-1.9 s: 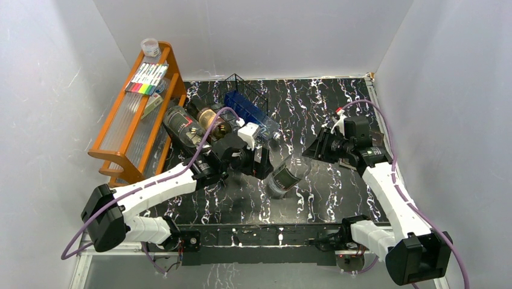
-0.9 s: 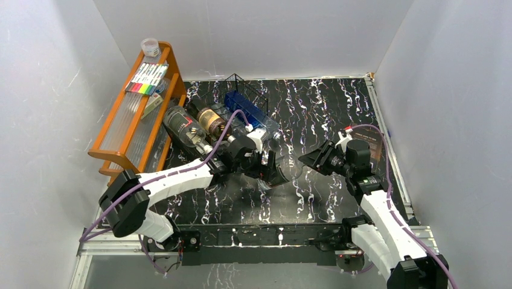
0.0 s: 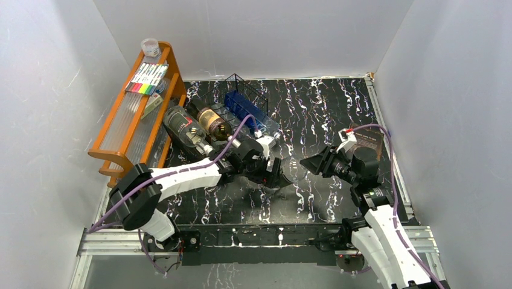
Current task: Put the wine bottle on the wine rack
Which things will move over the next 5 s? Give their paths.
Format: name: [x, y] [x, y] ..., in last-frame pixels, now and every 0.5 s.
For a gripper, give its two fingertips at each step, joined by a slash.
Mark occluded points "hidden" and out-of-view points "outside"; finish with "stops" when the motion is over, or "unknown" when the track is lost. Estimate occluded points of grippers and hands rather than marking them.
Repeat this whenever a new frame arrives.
clear glass wine bottle: [287, 172] [293, 170] [290, 170] [286, 170] [283, 170] [282, 169] [284, 167] [287, 166] [289, 164] stops
robot's left gripper: [262, 175]/[280, 182] [258, 176]/[277, 181] [255, 173]/[274, 178] [252, 171]/[271, 176] [249, 163]/[270, 167] [245, 159]/[267, 164] [257, 159]/[276, 168] [259, 153]/[277, 164] [256, 151]/[275, 162] stops
robot's right gripper: [300, 161]/[306, 161] [301, 182]/[307, 184] [299, 187]/[306, 189] [290, 196]/[297, 196] [290, 202]/[298, 201] [292, 202]/[300, 201] [293, 201]/[301, 200] [290, 199]/[304, 197] [290, 194]/[305, 193] [292, 190]/[303, 189] [293, 187]/[301, 187]

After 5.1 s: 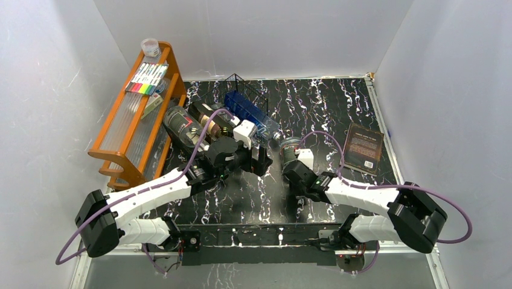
clear glass wine bottle: [292, 161] [297, 162] [301, 162] [297, 152] [286, 142] [266, 126] [247, 104] [232, 101] [226, 103] stops
robot's left gripper: [252, 149]/[272, 160] [249, 148]/[270, 158] [245, 145]/[267, 155] [236, 134]/[260, 143] [226, 126]/[252, 132] [210, 121]/[237, 124] [200, 122]/[229, 124] [189, 120]/[218, 122] [189, 121]/[218, 124] [188, 122]/[217, 125] [176, 120]/[206, 125]
robot's right gripper: [293, 186]/[302, 186] [297, 188]/[305, 187] [301, 185]/[309, 184] [297, 179]/[305, 177] [287, 166]/[295, 164] [262, 136]/[269, 133] [246, 120]/[253, 117] [238, 124]/[244, 121] [234, 121]/[241, 119] [232, 110]/[247, 104] [273, 100]/[296, 98]

